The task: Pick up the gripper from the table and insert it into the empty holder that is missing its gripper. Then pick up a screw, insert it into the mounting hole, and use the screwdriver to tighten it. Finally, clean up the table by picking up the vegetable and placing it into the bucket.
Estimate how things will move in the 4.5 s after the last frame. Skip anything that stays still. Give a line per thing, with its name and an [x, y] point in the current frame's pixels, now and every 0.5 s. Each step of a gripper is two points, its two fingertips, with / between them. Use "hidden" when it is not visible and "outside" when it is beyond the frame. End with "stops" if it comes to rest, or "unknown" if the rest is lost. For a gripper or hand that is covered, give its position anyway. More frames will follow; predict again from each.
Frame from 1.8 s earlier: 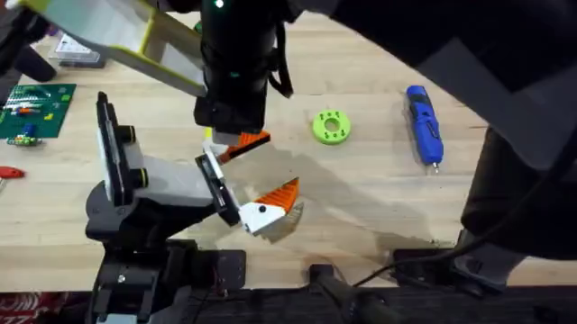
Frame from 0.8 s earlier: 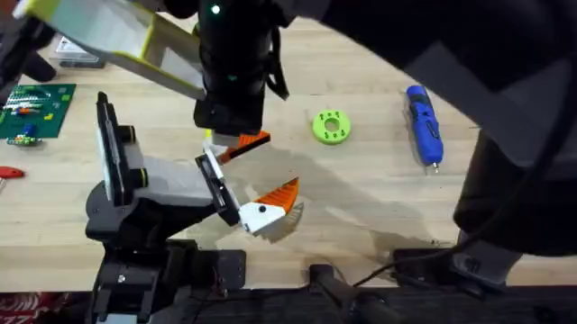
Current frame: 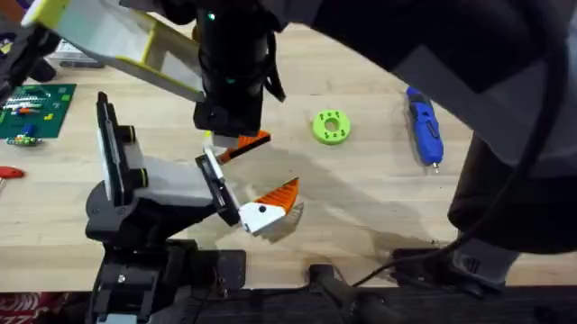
right gripper: [225, 146]/[225, 139] [225, 147]/[225, 140] [225, 147]/[225, 140] [224, 148]/[224, 140] [224, 148]/[224, 140] [224, 148]/[224, 140] [223, 157]/[225, 133] [222, 174]/[222, 135] [235, 147]/[233, 105] [248, 120]/[244, 76]

